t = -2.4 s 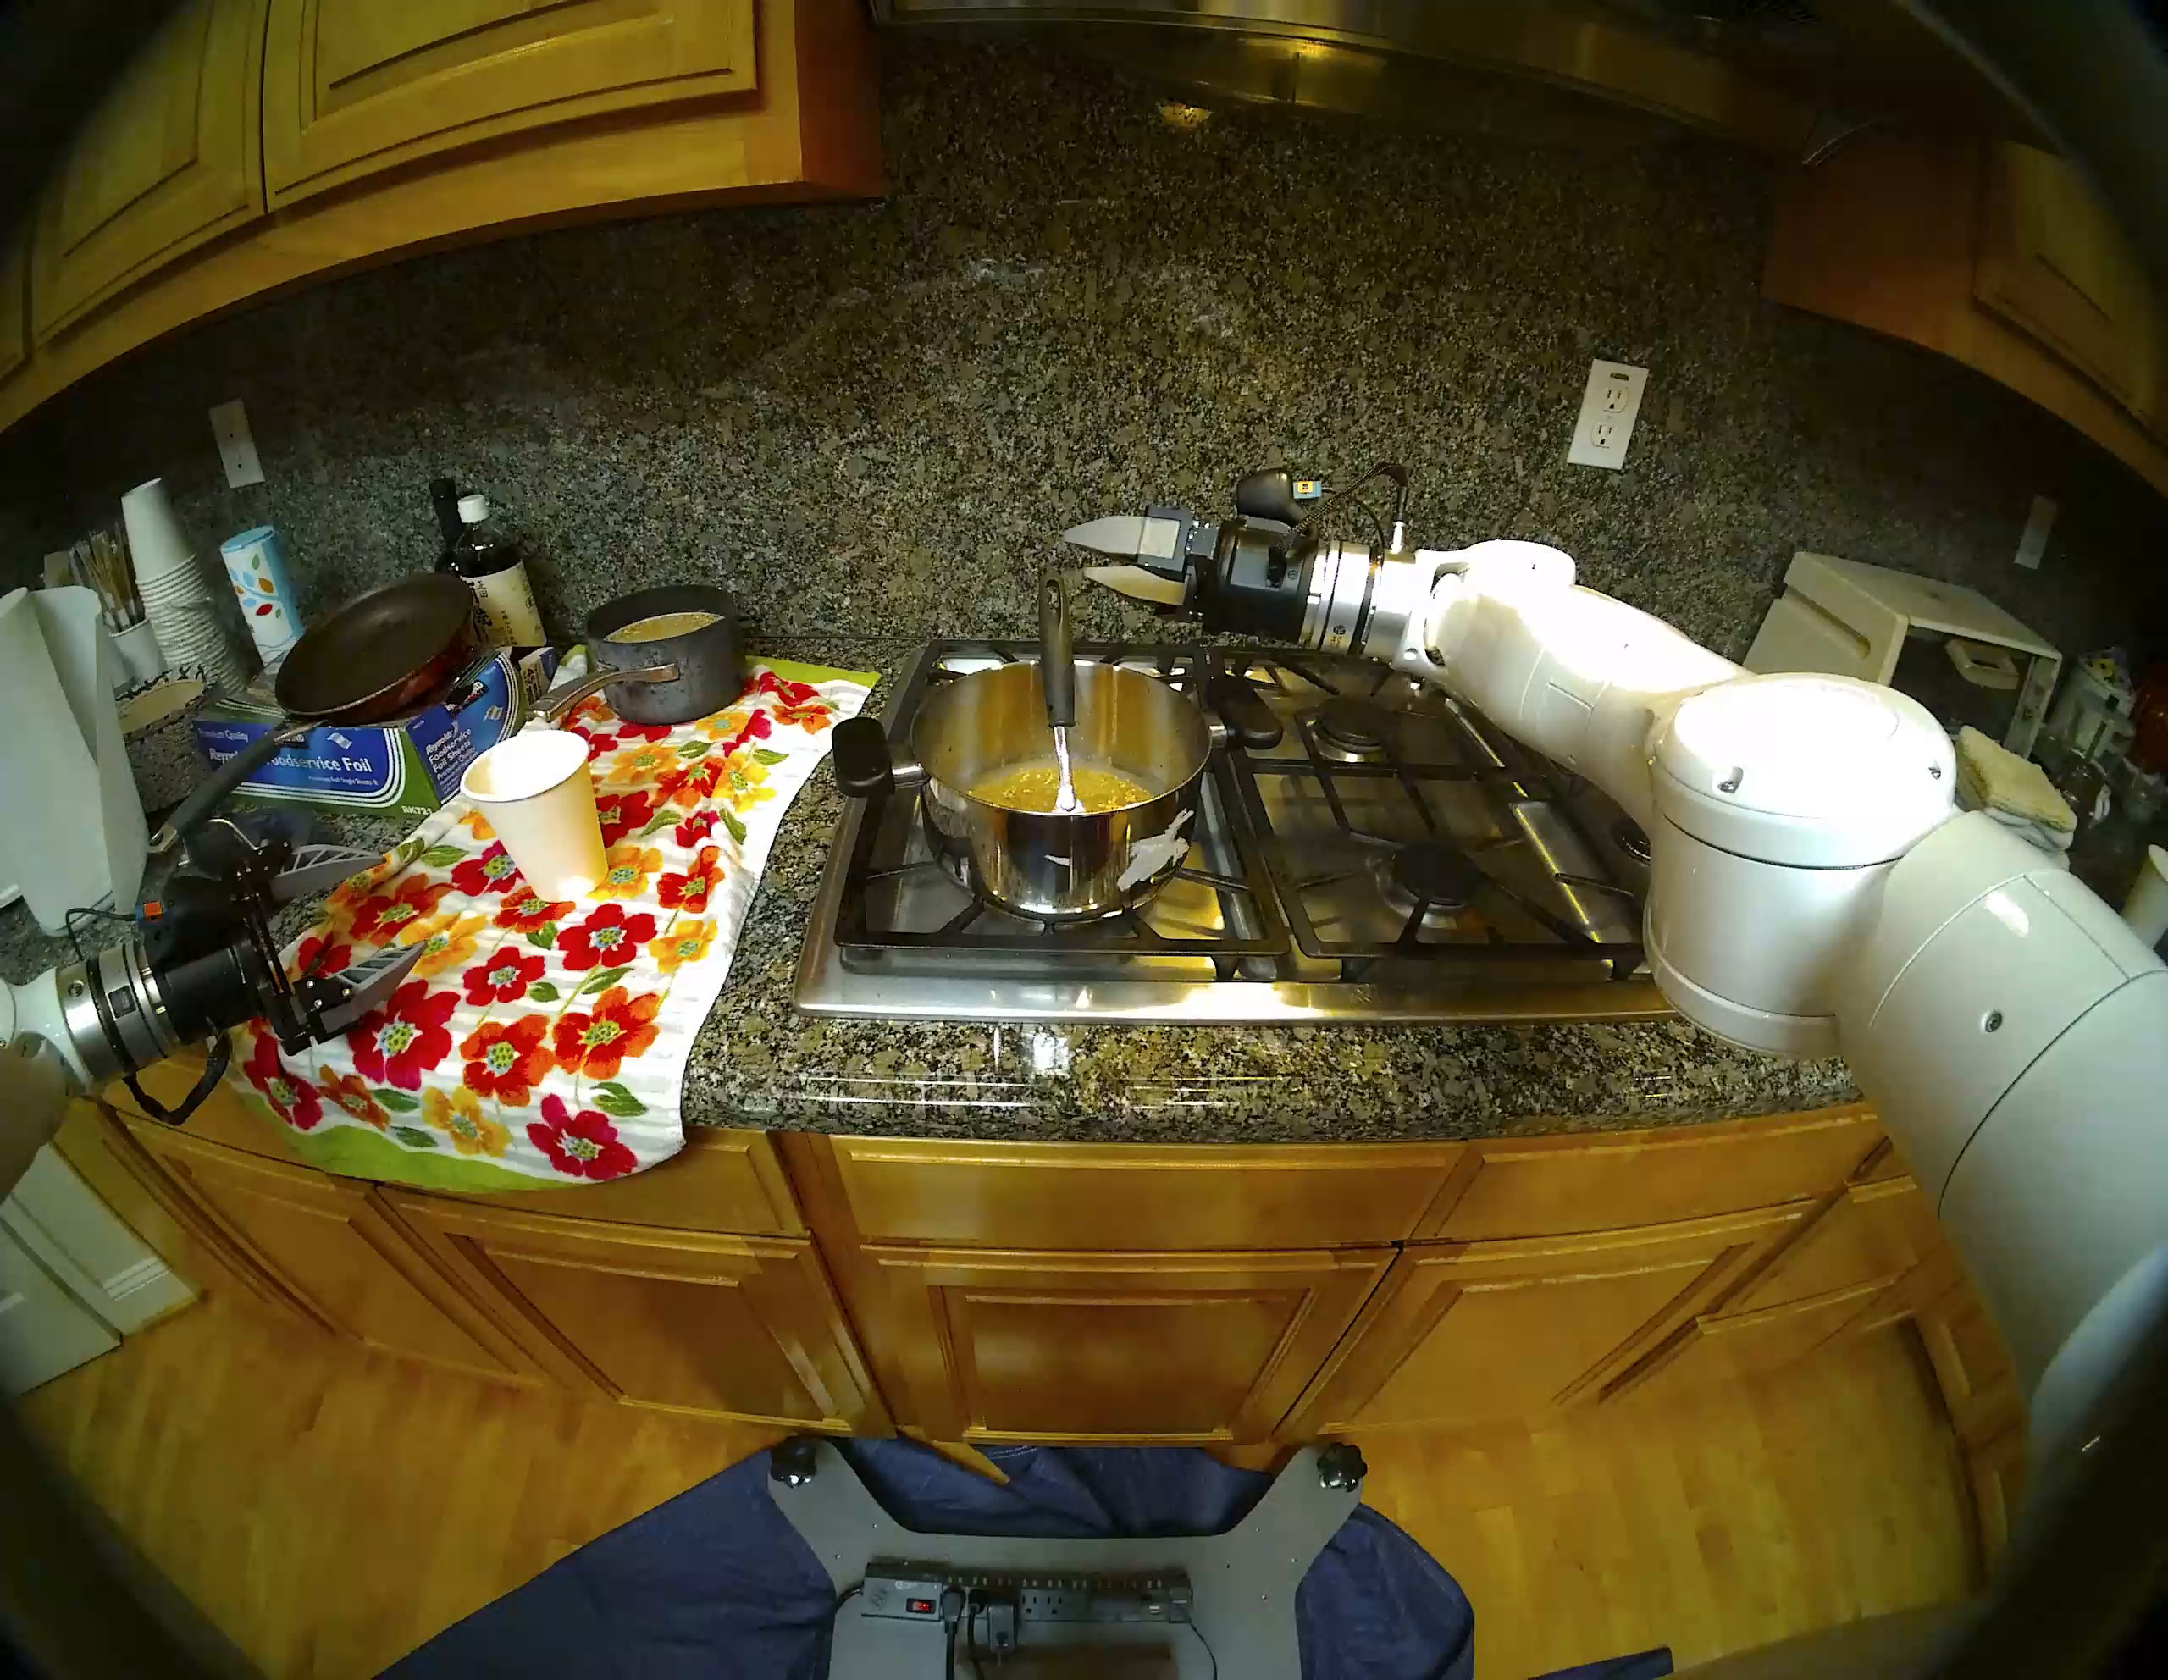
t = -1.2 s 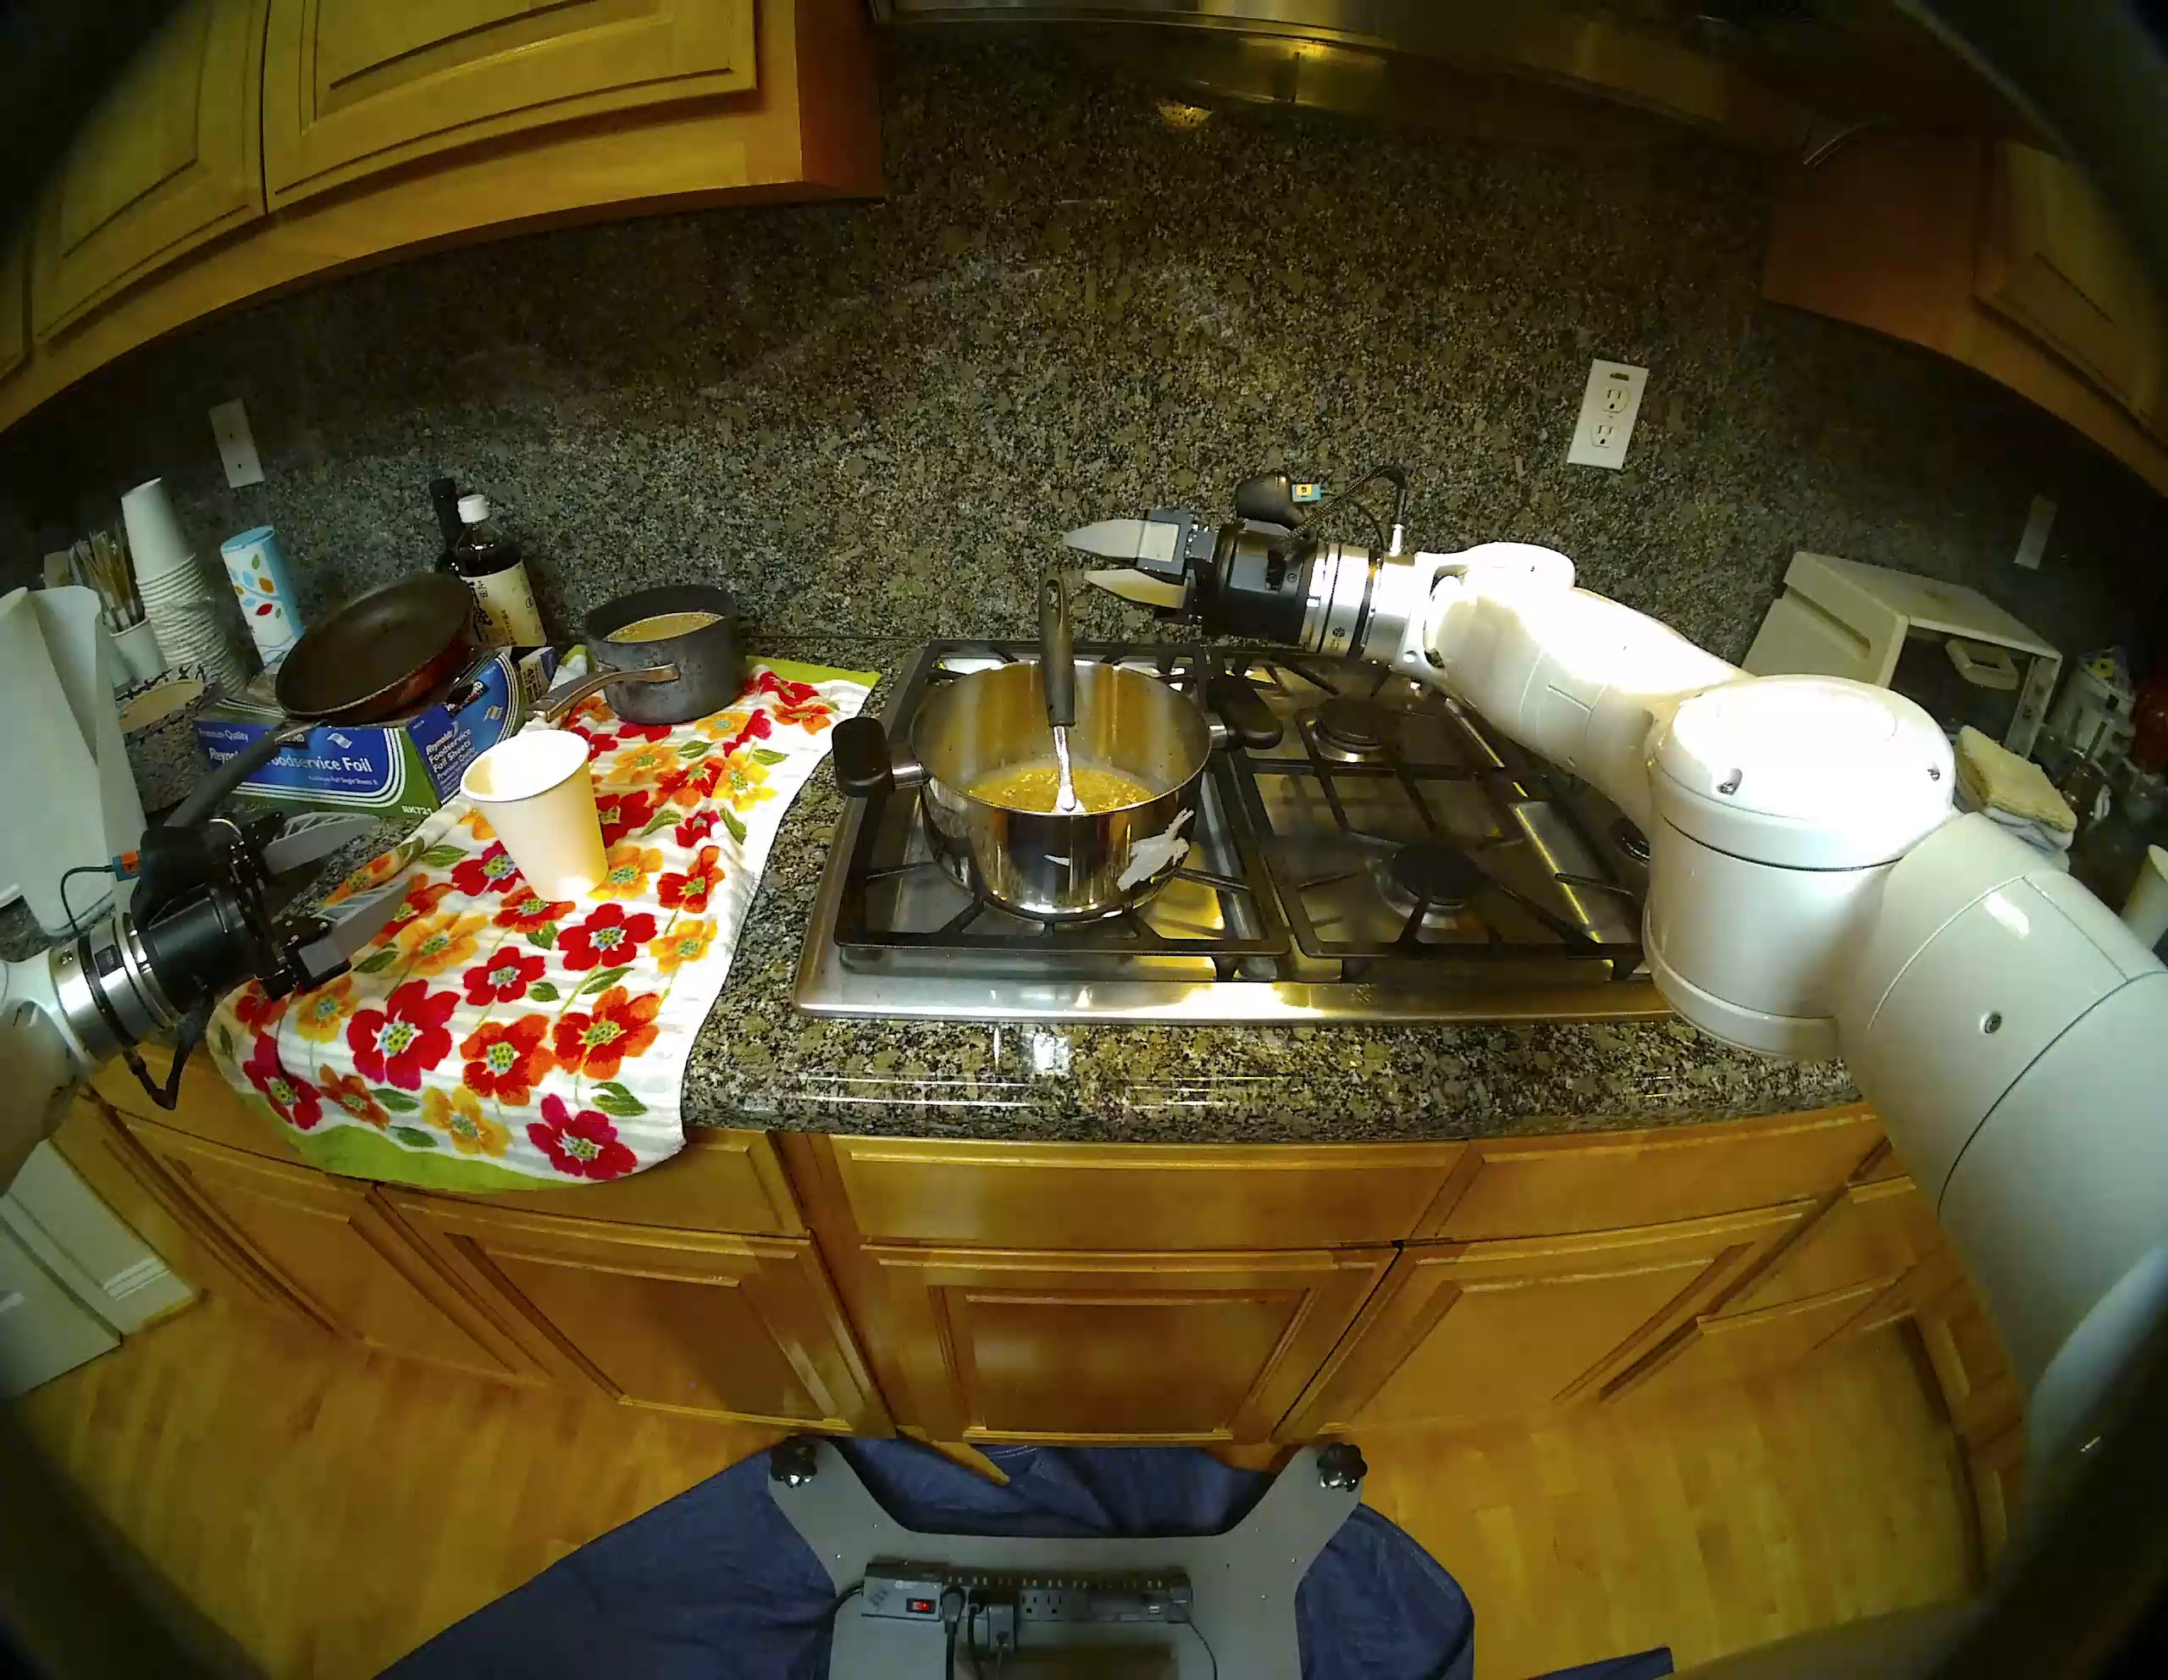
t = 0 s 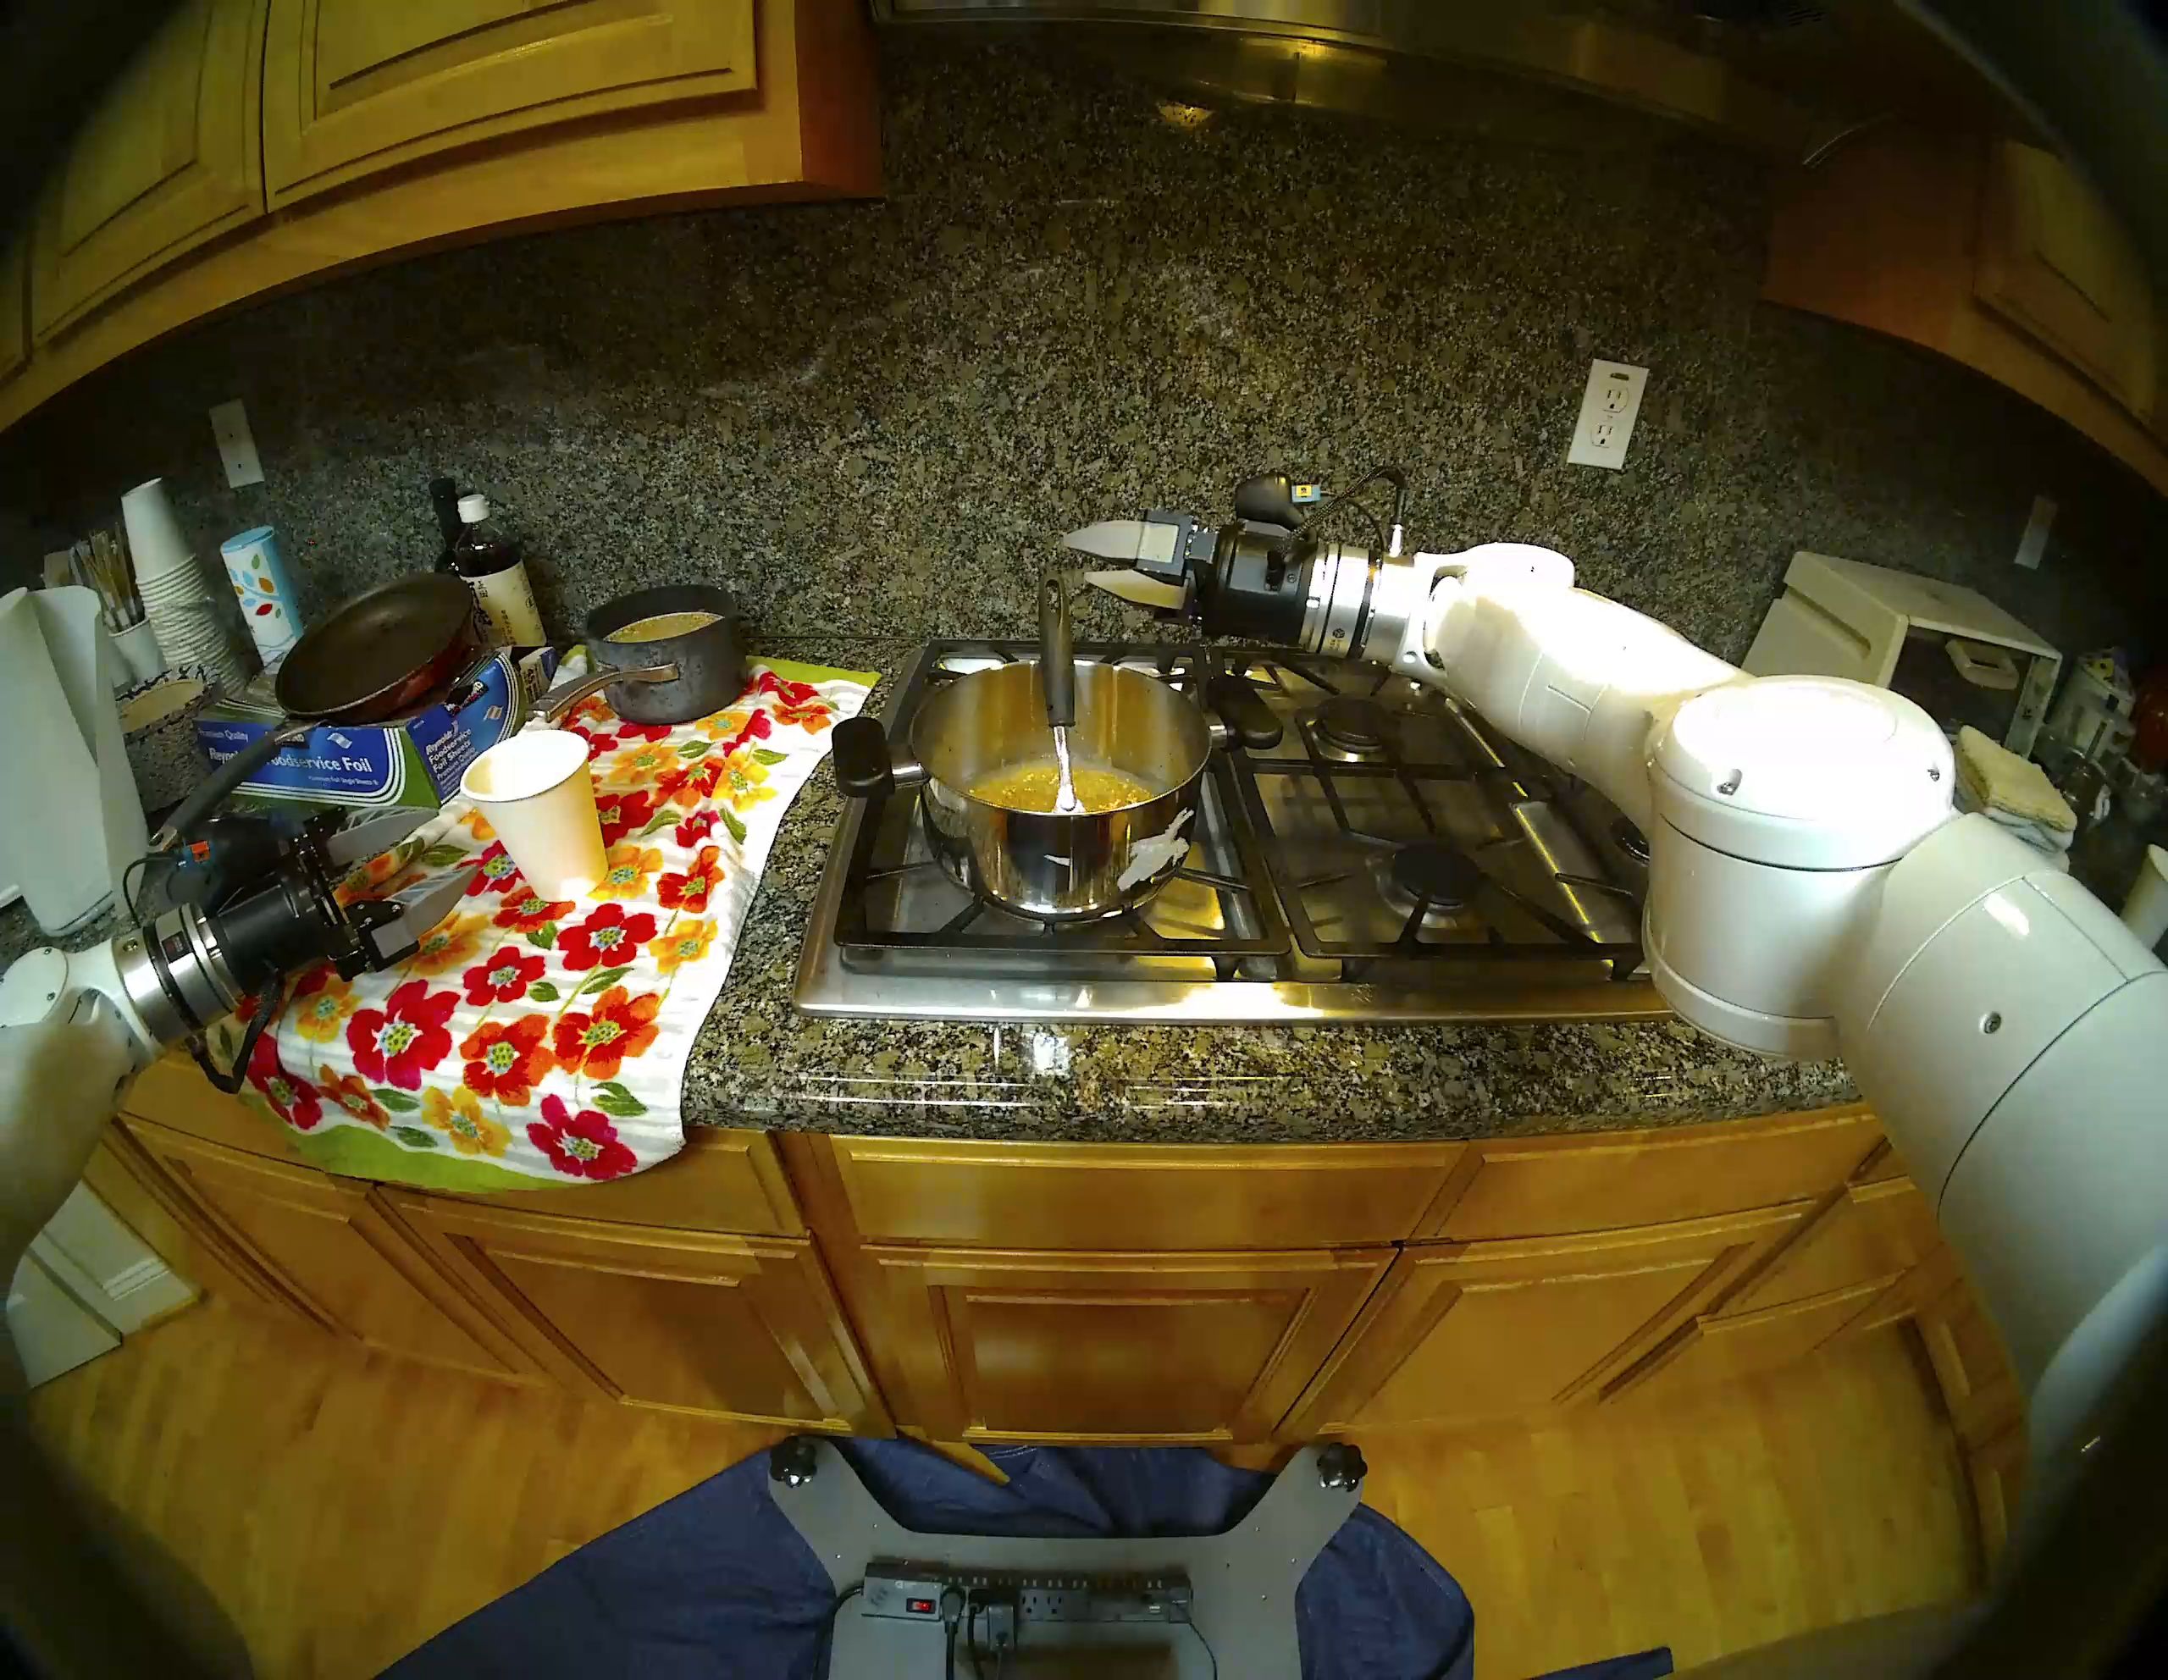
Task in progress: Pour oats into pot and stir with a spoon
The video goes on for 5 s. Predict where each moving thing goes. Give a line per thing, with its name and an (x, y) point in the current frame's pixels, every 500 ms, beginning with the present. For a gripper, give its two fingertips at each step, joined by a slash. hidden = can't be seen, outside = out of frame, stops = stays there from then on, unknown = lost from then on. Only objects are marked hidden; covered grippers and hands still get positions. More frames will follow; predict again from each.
white paper cup: (539, 813) (539, 813) (542, 813) (545, 812) (547, 810) (544, 810) (539, 807) (541, 809) (543, 810) (551, 806) (582, 787)
left gripper: (478, 870)/(437, 810) (518, 864)/(471, 803) (535, 854)/(484, 796) (540, 850)/(488, 792) (546, 846)/(492, 788) (547, 839)/(492, 784) (545, 831)/(491, 780) (556, 833)/(497, 784) (563, 835)/(502, 789) (572, 827)/(510, 786) (602, 814)/(536, 767)

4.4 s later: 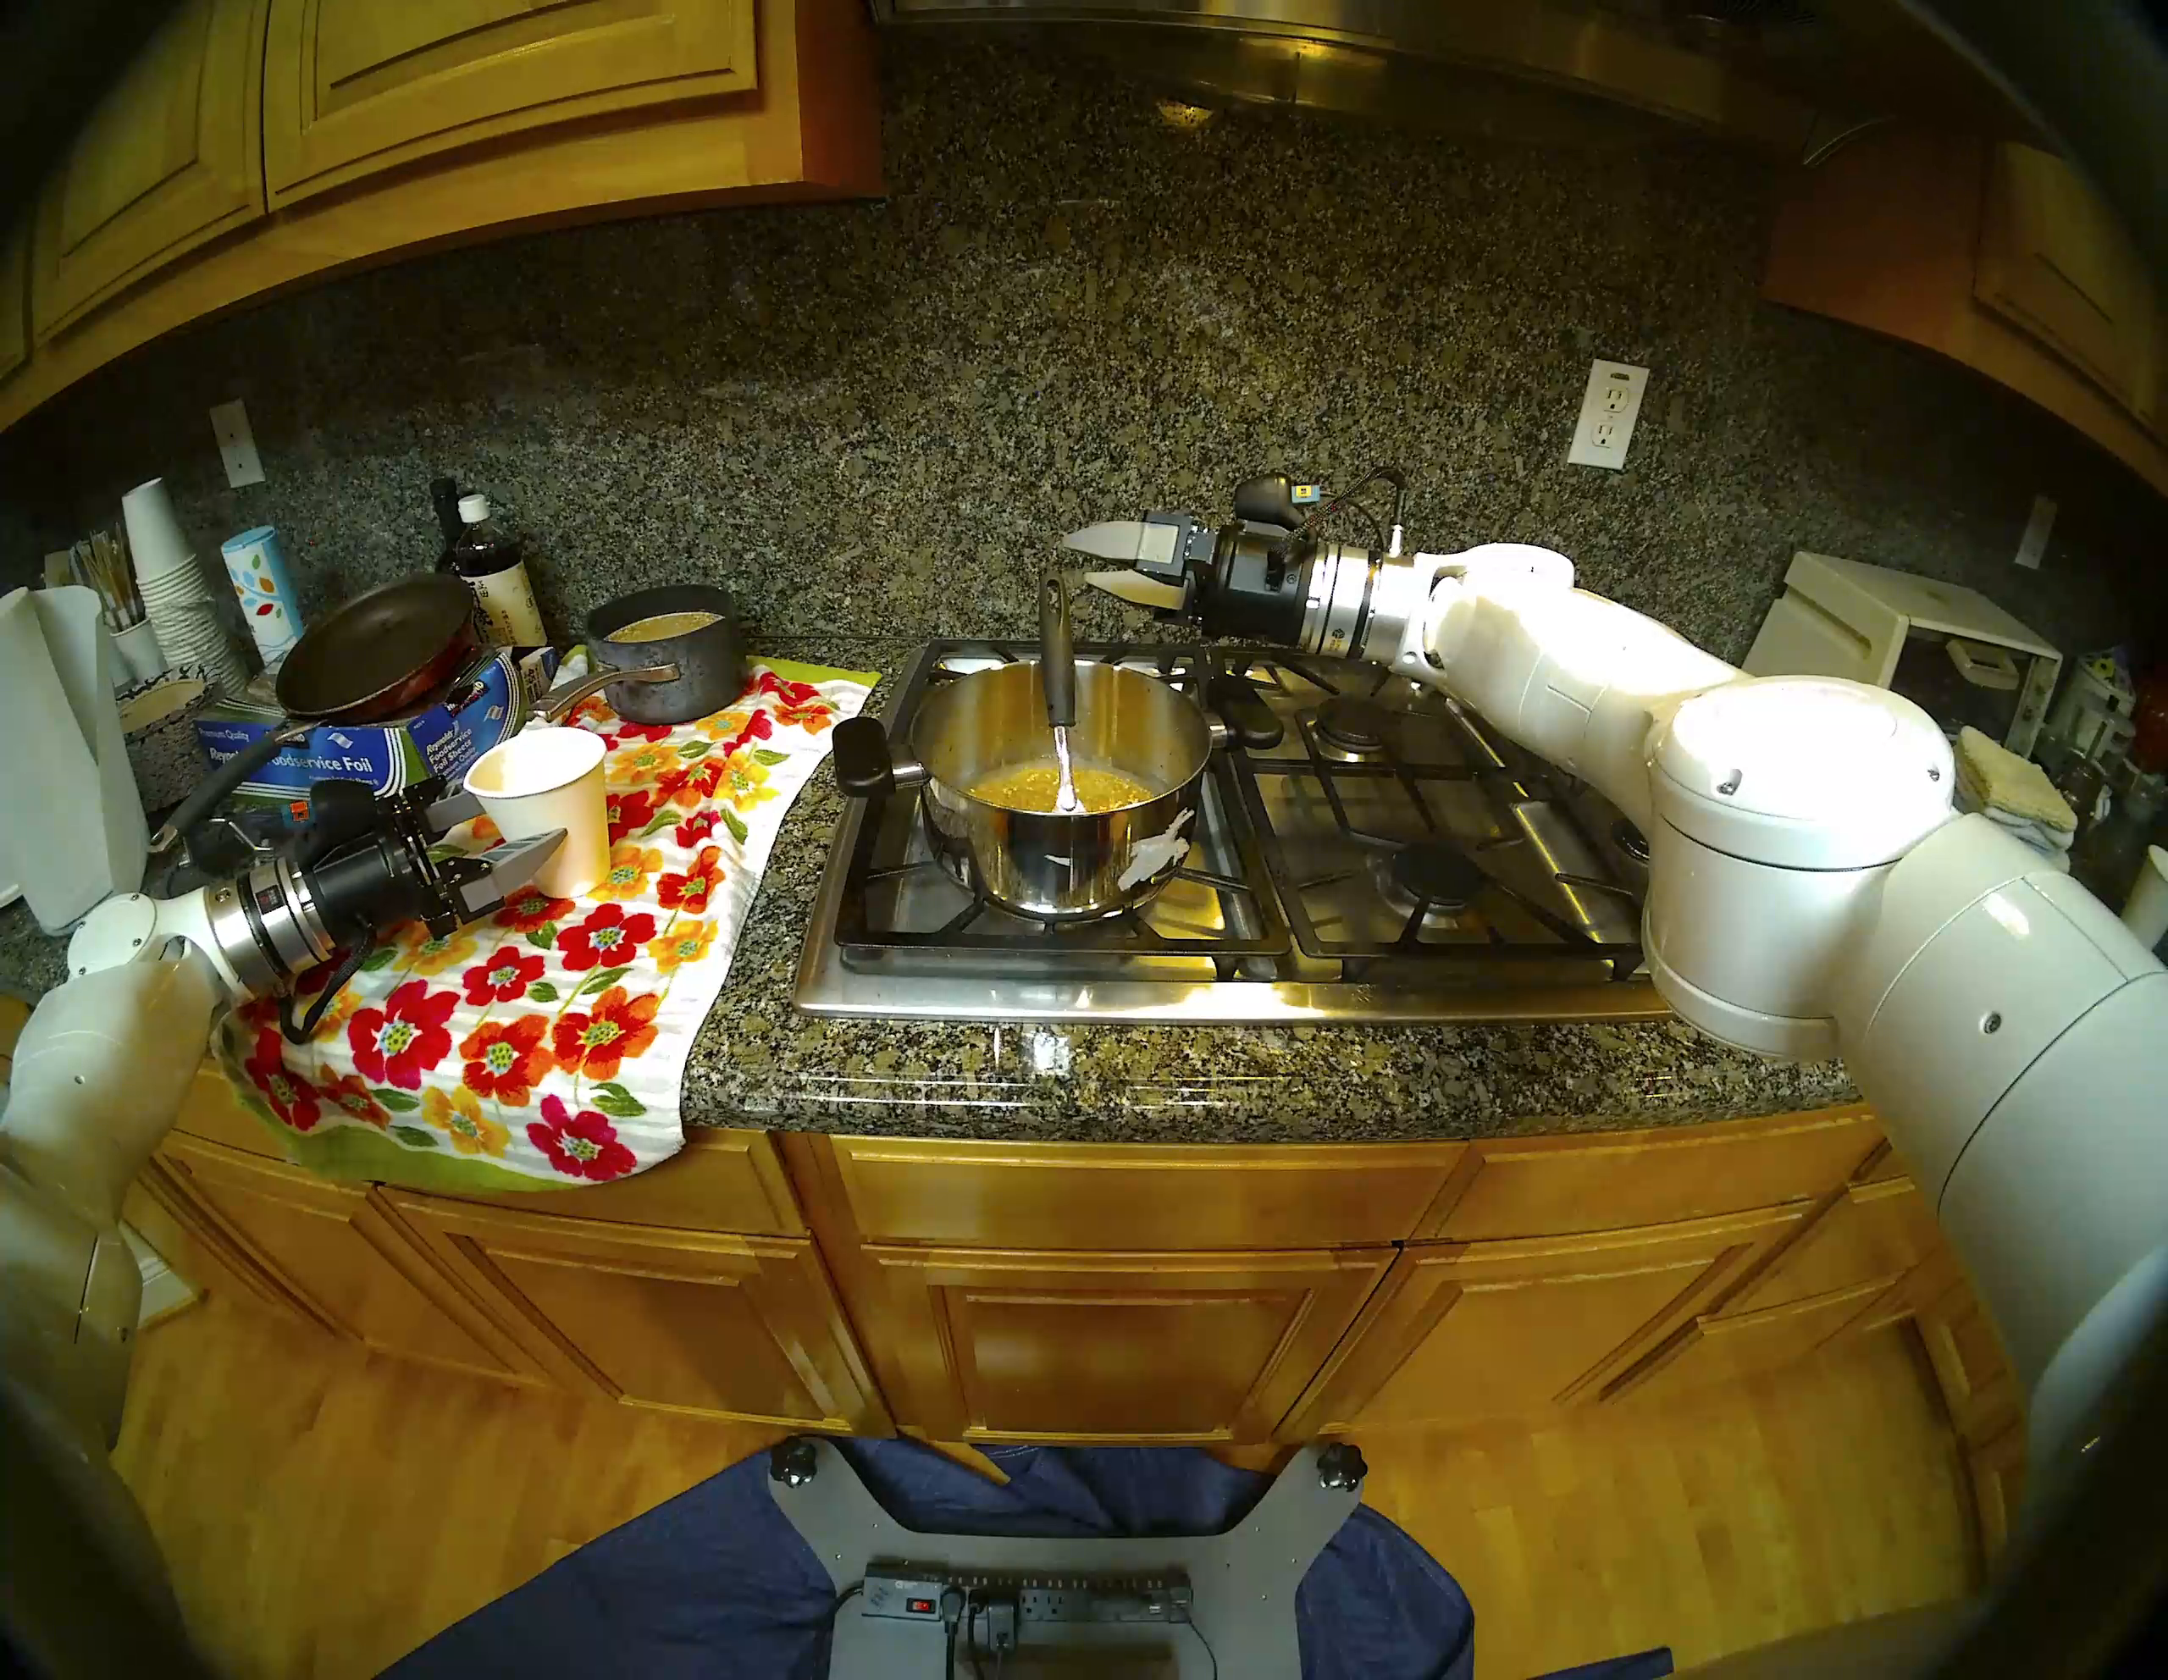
white paper cup: (545, 810) (576, 791) (605, 769) (634, 705) (705, 672) (768, 660) (826, 650) (884, 640) (915, 616) (935, 613) (952, 613)
left gripper: (566, 830)/(505, 789) (596, 817)/(531, 770) (625, 799)/(557, 749) (657, 736)/(587, 688) (726, 705)/(658, 650) (785, 696)/(721, 629) (840, 690)/(781, 611) (894, 684)/(840, 593) (918, 677)/(871, 562) (925, 674)/(898, 552) (932, 671)/(928, 555)

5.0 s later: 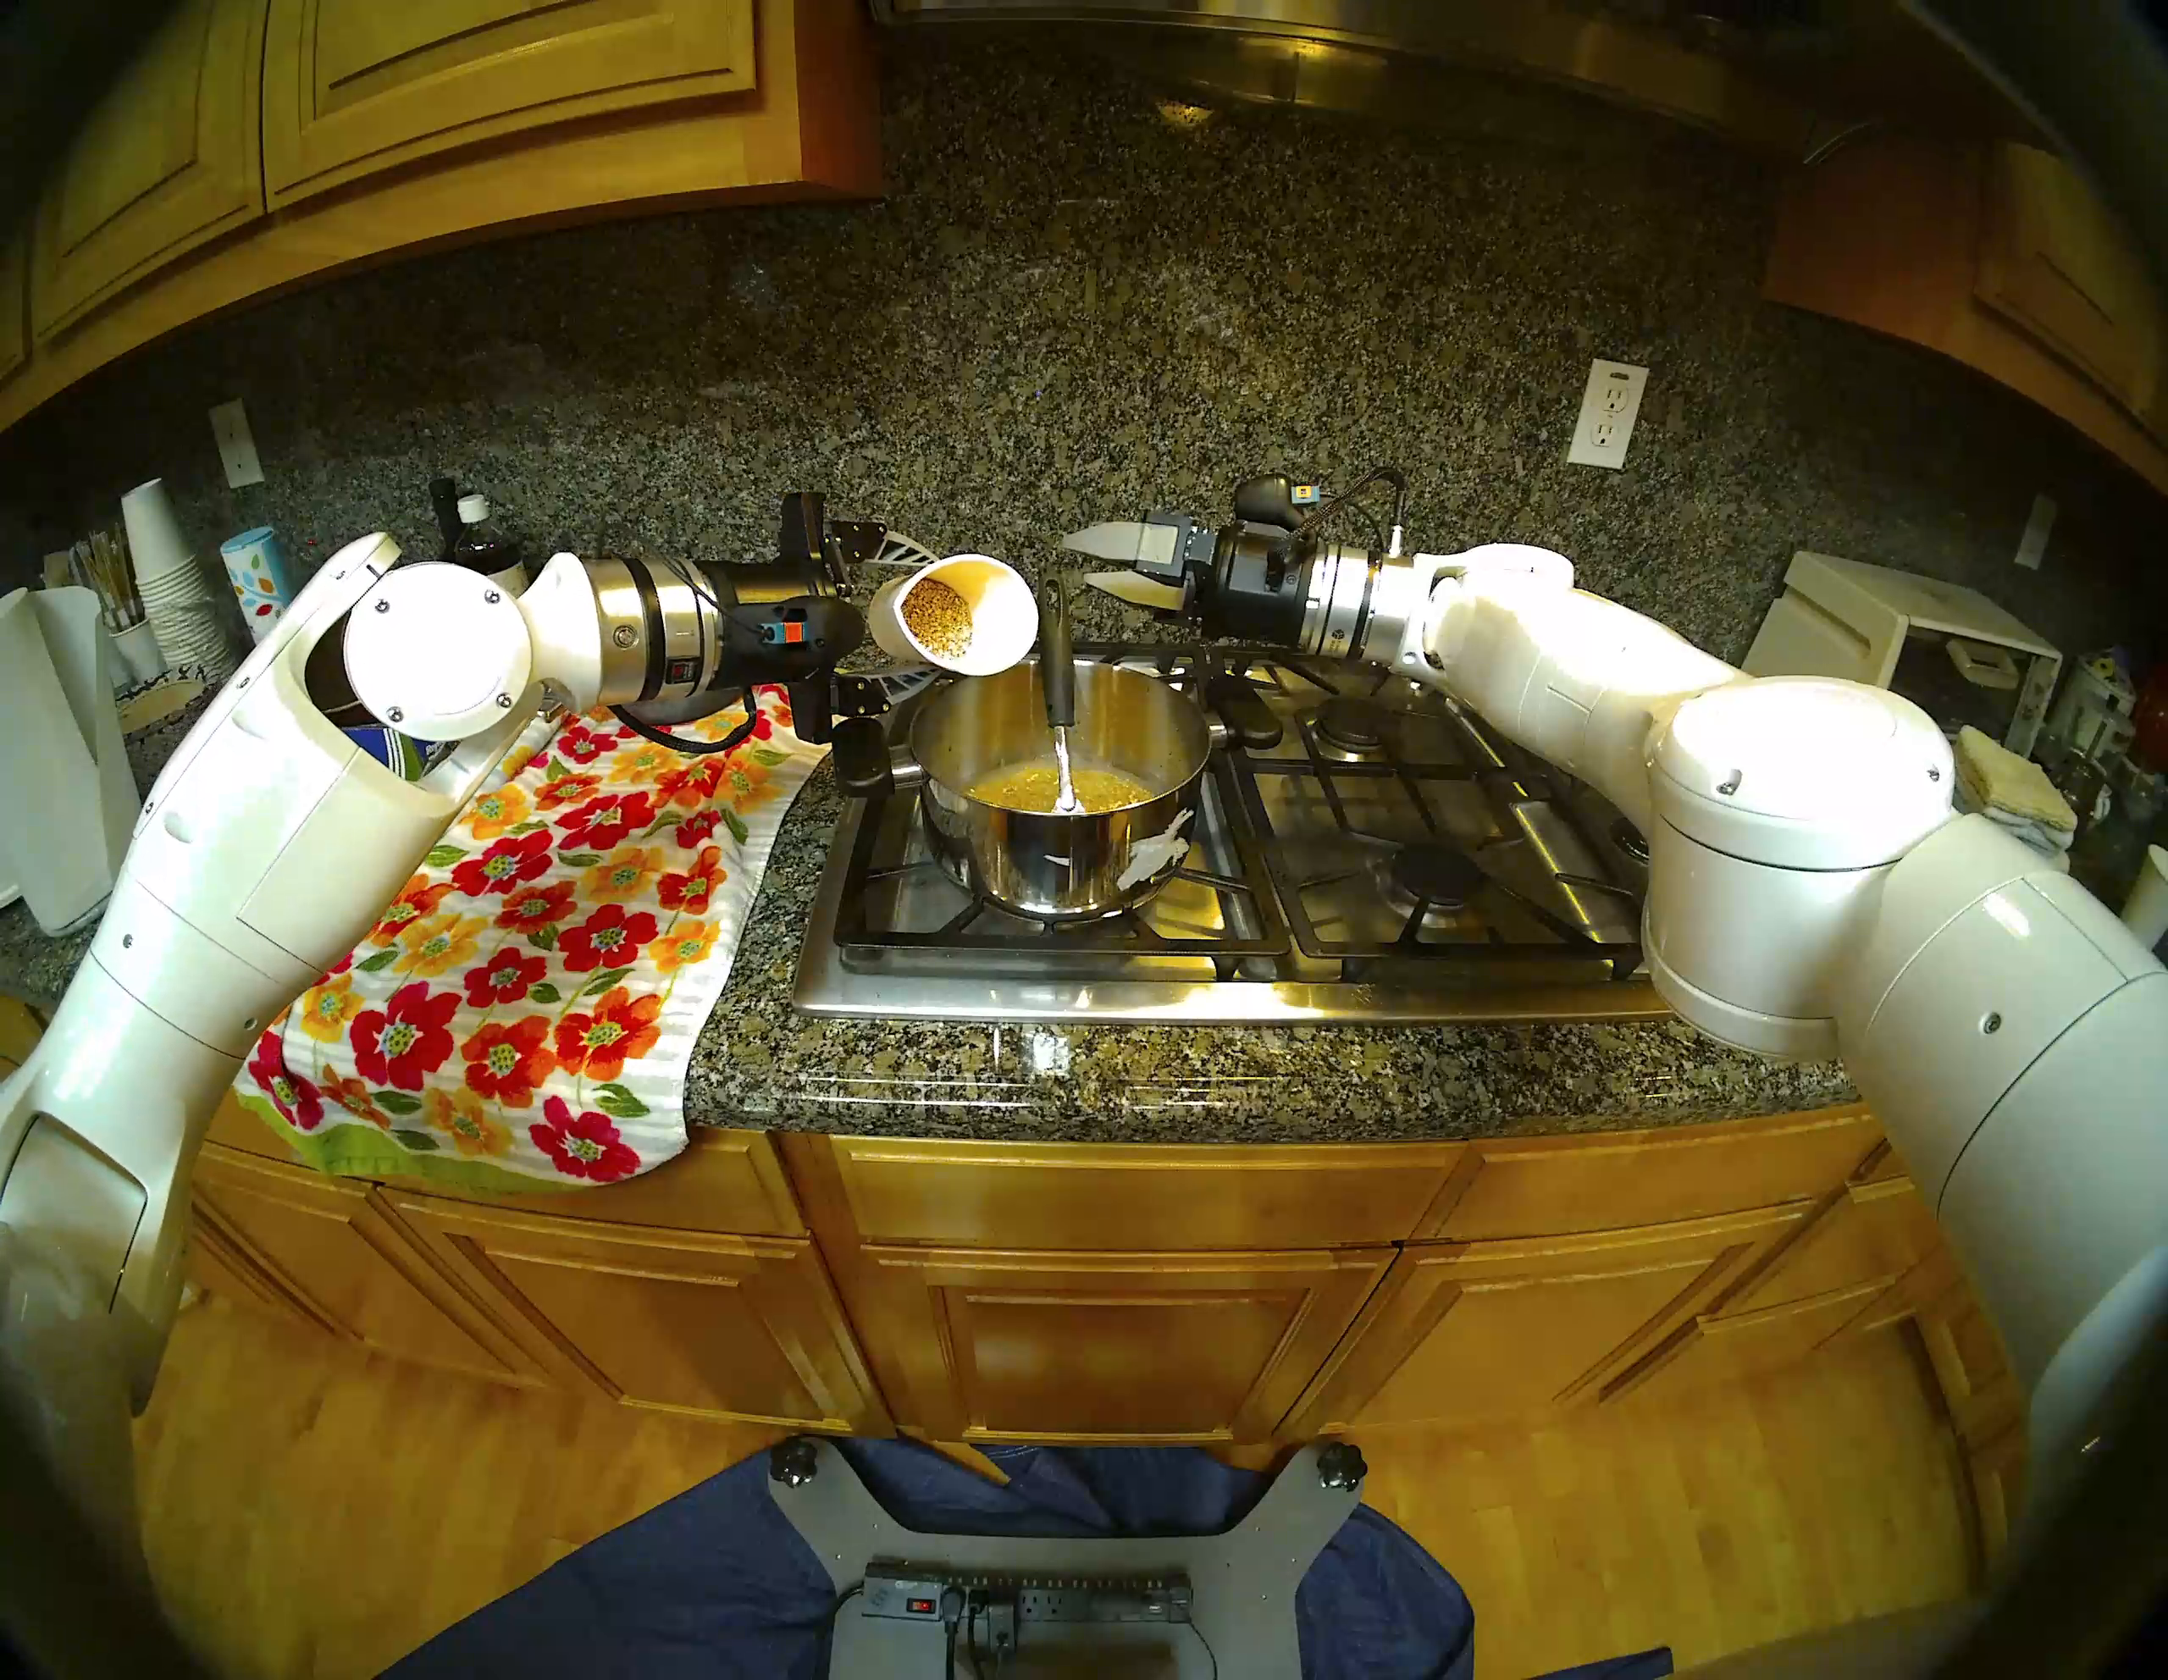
white paper cup: (952, 613) (963, 613) (974, 611) (986, 603) (995, 595) (992, 587) (965, 585) (906, 592) (824, 590) (730, 614) (632, 679)
left gripper: (932, 671)/(928, 555) (934, 662)/(939, 555) (940, 645)/(955, 559) (955, 618)/(982, 567) (974, 602)/(1006, 578) (979, 593)/(1008, 578) (942, 596)/(968, 560) (873, 626)/(886, 549) (801, 650)/(787, 543) (726, 675)/(679, 567) (652, 718)/(579, 644)

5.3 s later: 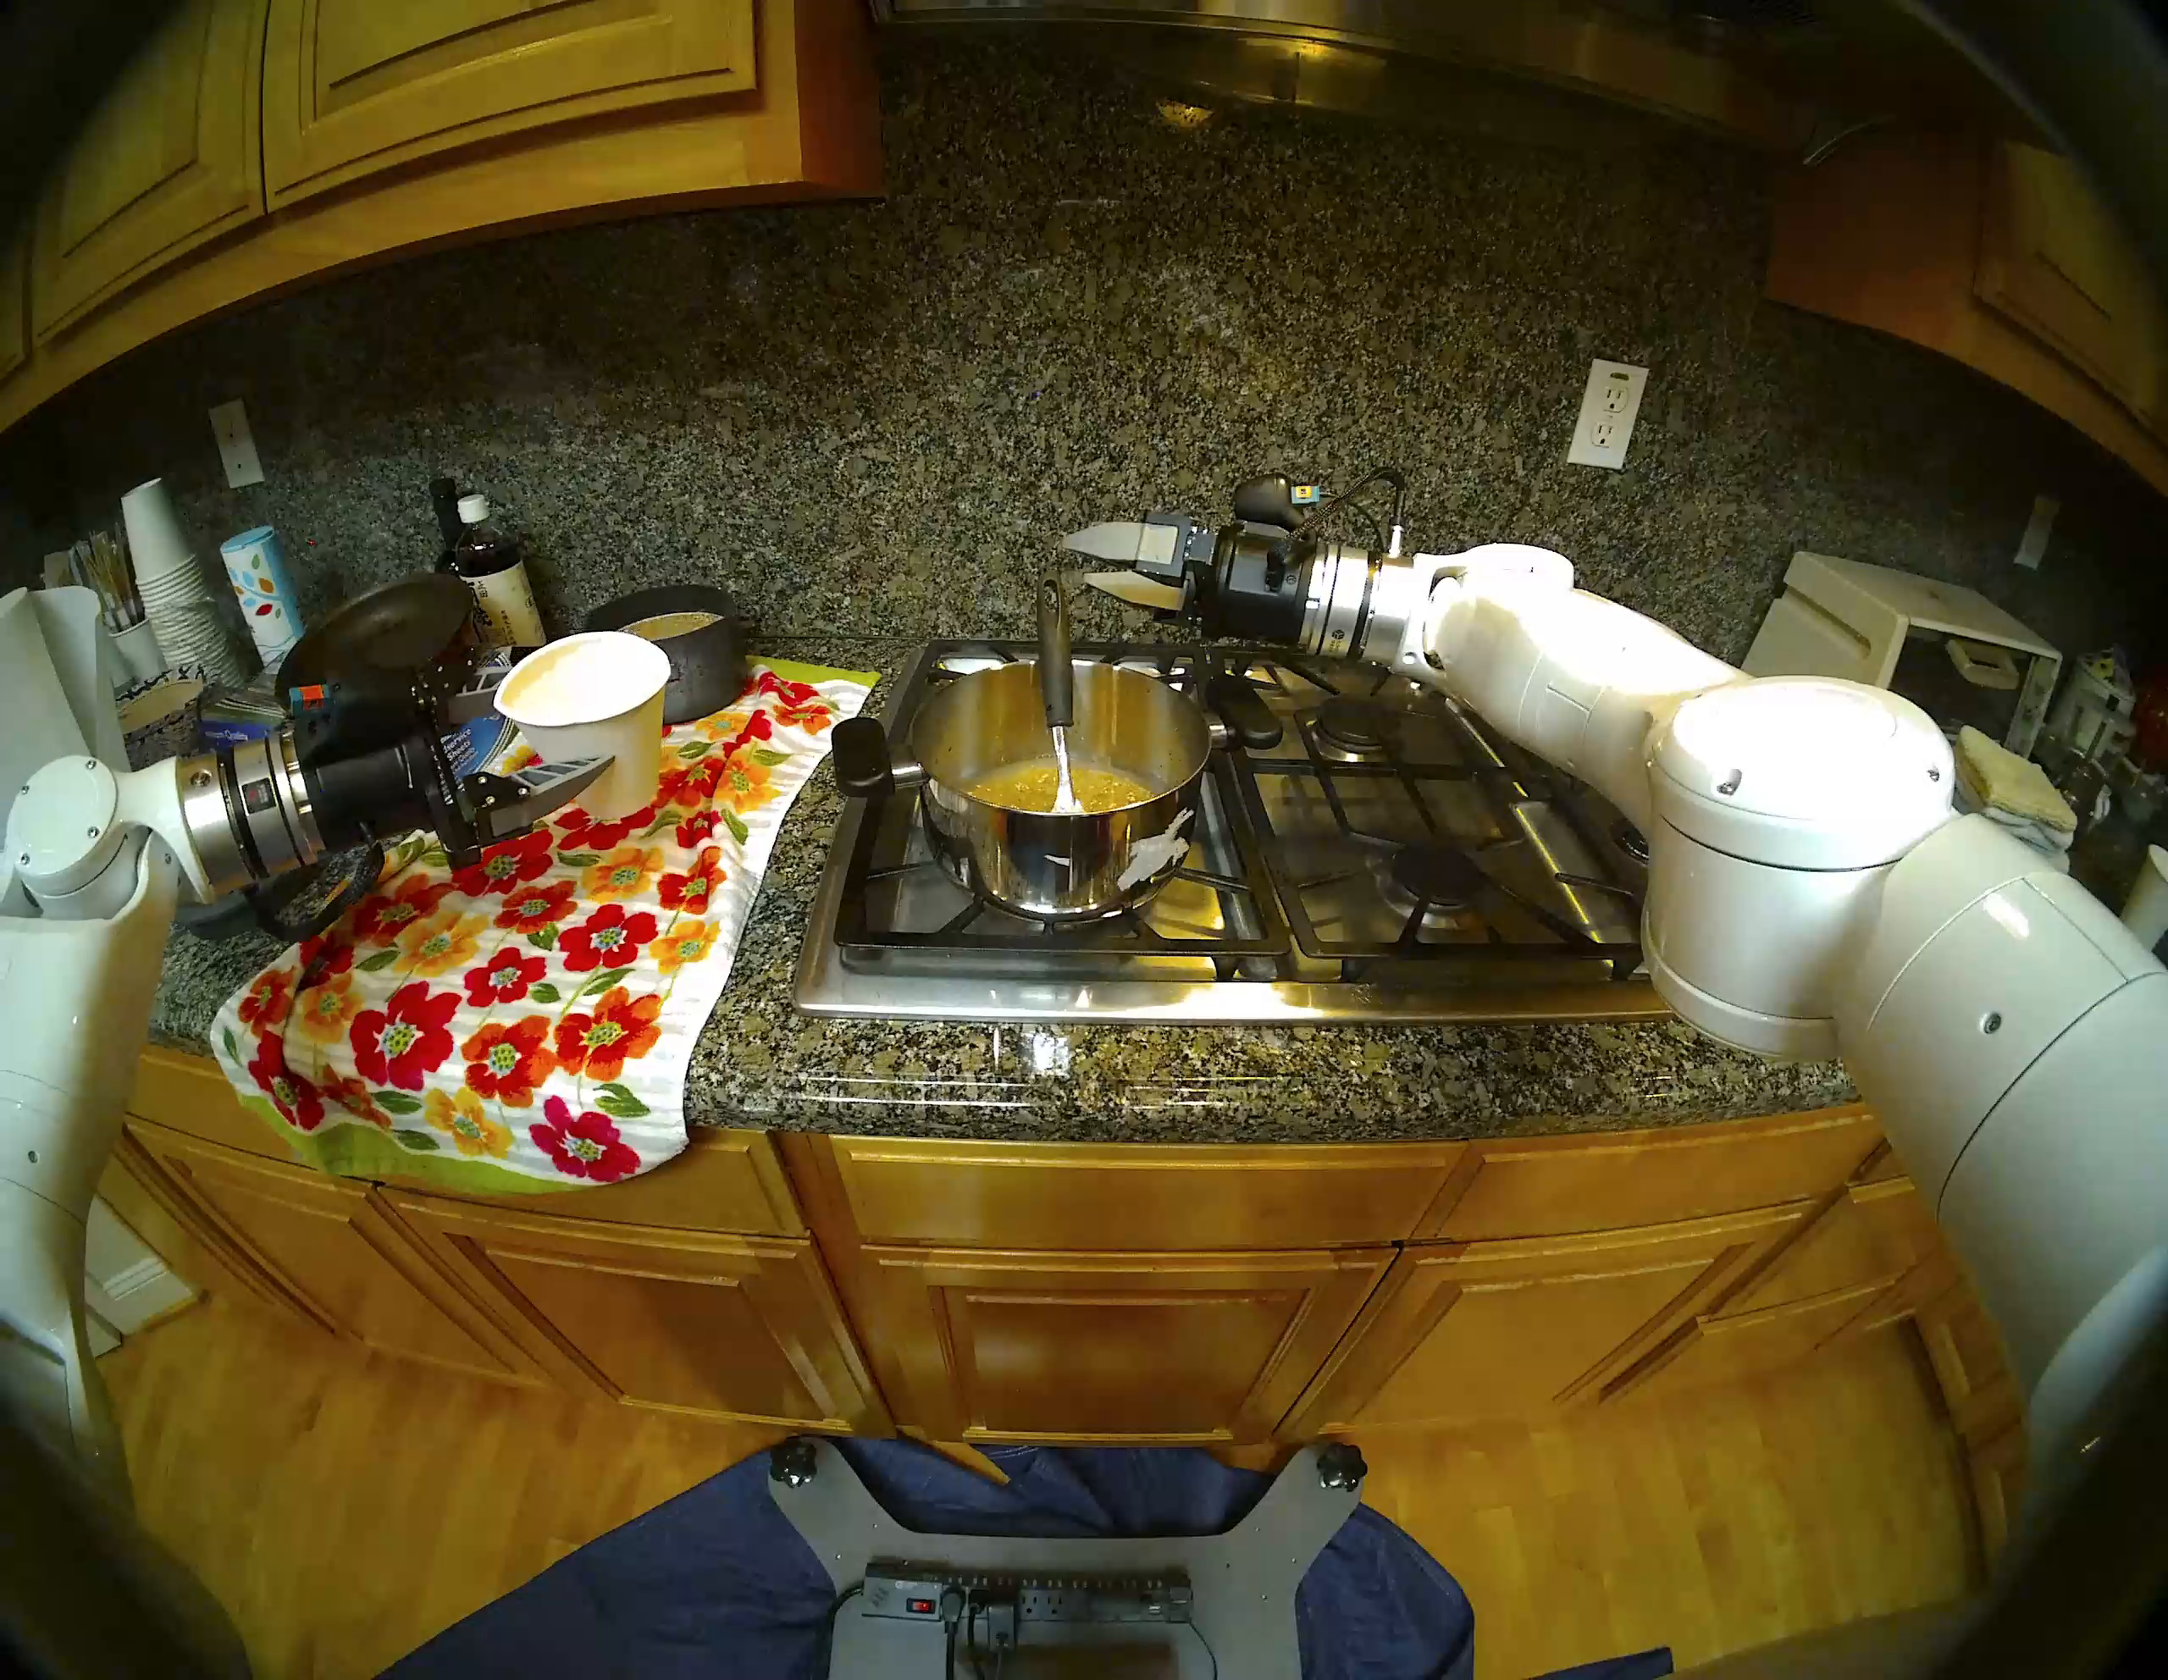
white paper cup: (589, 721) (576, 776) (573, 806) stops
left gripper: (613, 759)/(539, 694) (600, 806)/(522, 755) (596, 833)/(518, 779) (600, 839)/(523, 779) (605, 844)/(527, 779) (603, 850)/(522, 776) (594, 852)/(516, 774) (573, 855)/(510, 776) (545, 857)/(501, 776) (533, 858)/(491, 777) (521, 860)/(480, 779)

